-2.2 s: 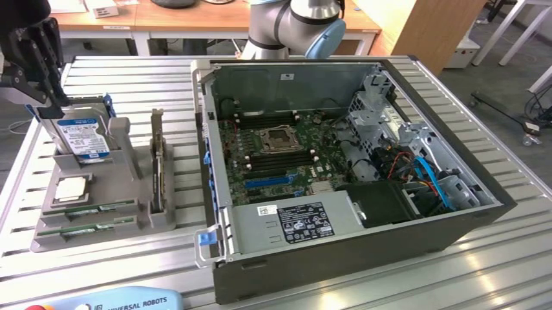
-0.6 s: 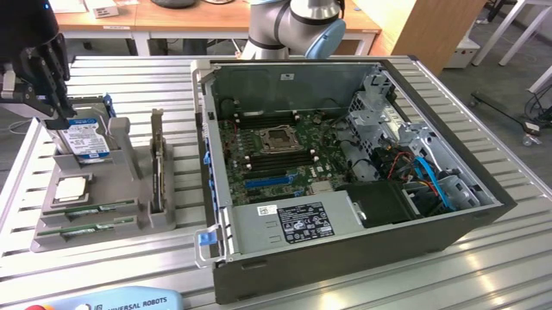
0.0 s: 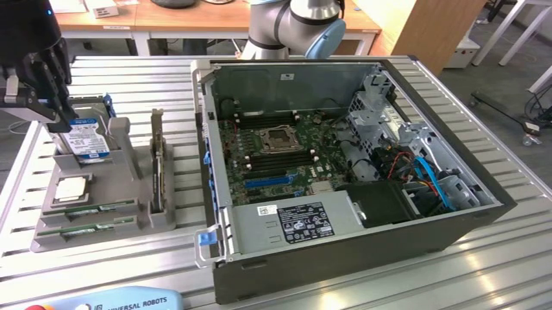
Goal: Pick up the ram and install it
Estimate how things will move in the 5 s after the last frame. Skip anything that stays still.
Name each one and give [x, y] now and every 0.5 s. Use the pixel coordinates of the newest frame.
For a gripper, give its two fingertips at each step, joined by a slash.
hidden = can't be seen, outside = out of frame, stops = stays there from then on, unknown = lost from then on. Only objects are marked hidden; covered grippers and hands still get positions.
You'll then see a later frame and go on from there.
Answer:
gripper: [67, 119]/[63, 130] [68, 121]/[64, 132] [69, 123]/[65, 133] [70, 125]/[66, 135] [71, 127]/[67, 137] [72, 129]/[68, 139] [73, 131]/[69, 141] [74, 133]/[70, 143] [76, 136]/[72, 146] [77, 139]/[74, 149] [79, 142]/[75, 152]

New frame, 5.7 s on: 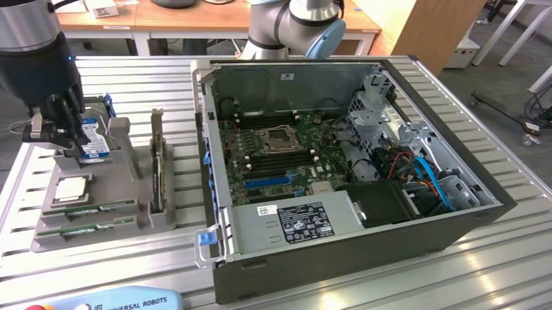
gripper: [80, 144]/[76, 154] [79, 145]/[76, 156] [76, 154]/[72, 165] [74, 157]/[70, 168] [73, 159]/[69, 170] [72, 163]/[68, 174] [71, 166]/[67, 177] [70, 170]/[66, 181] [69, 172]/[65, 184] stops

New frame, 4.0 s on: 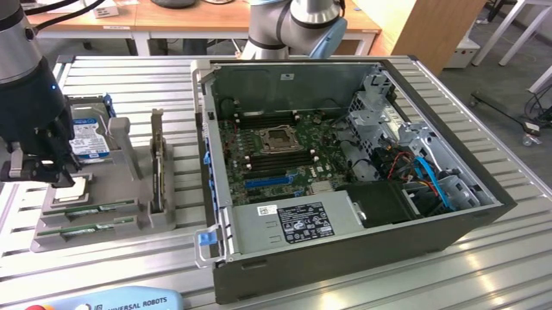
gripper: [69, 172]/[65, 184] [69, 173]/[65, 184] [70, 174]/[66, 186] [72, 176]/[67, 188] [73, 178]/[69, 190] [74, 180]/[70, 192] [76, 183]/[72, 194] [77, 185]/[74, 197] [78, 186]/[75, 198] stops

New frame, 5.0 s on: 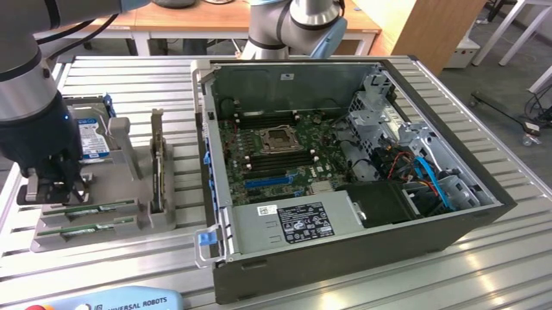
gripper: [78, 190]/[74, 202] [77, 192]/[73, 204] [78, 193]/[74, 205] [79, 196]/[76, 208] [79, 196]/[76, 208] [79, 199]/[75, 211] [79, 200]/[75, 212] [80, 202]/[77, 214] [82, 204]/[78, 216] stops

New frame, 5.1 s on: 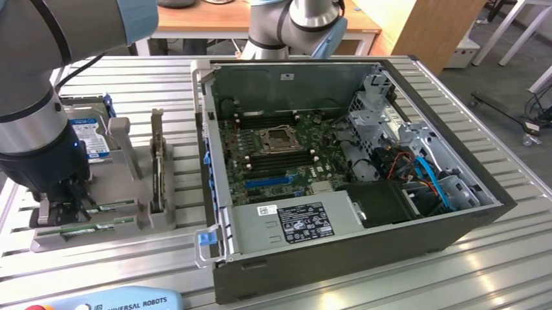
gripper: [85, 208]/[81, 220] [86, 209]/[83, 221] [87, 211]/[84, 222] [87, 211]/[84, 223] [88, 212]/[85, 224] [89, 214]/[86, 226] [90, 216]/[87, 227] stops

